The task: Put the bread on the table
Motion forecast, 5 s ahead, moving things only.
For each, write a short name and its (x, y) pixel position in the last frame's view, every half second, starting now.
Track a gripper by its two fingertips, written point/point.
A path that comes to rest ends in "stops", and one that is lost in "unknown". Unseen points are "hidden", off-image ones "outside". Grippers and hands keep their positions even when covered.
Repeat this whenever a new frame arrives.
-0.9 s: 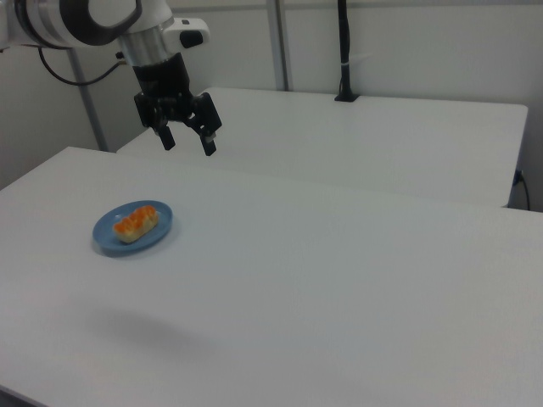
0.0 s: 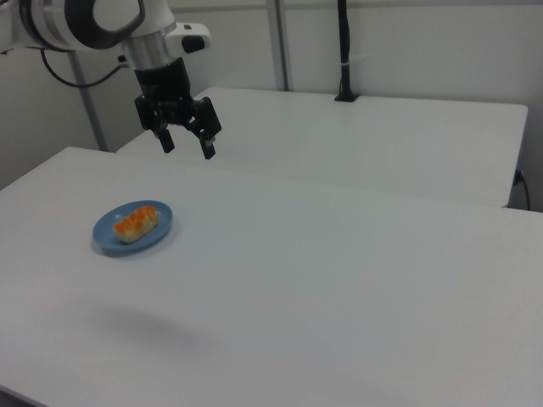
orange-topped bread roll: (136, 224) (136, 224) (136, 224) (136, 224) (136, 224) (136, 224) (136, 224) (136, 224) (136, 223) (144, 216) (151, 208)
gripper: (209, 156)/(172, 151) (209, 157)/(171, 152) (210, 161)/(173, 156) (209, 164)/(172, 158) (179, 164)/(145, 149) (138, 188)/(114, 172) (137, 215)/(113, 203) (129, 224)/(108, 210) (134, 228)/(113, 217) (135, 233)/(119, 225) (142, 219)/(138, 217)

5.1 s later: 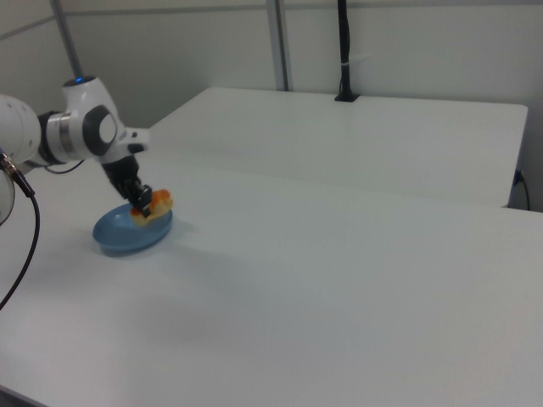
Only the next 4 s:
orange-topped bread roll: (152, 208) (189, 219) (227, 229) (243, 235) stops
gripper: (147, 214)/(143, 212) (208, 209)/(202, 208) (239, 230)/(231, 229) (244, 245)/(233, 245) (256, 244)/(223, 244) (237, 202)/(205, 194) (207, 150)/(174, 139) (209, 150)/(172, 140) (217, 153)/(178, 146)

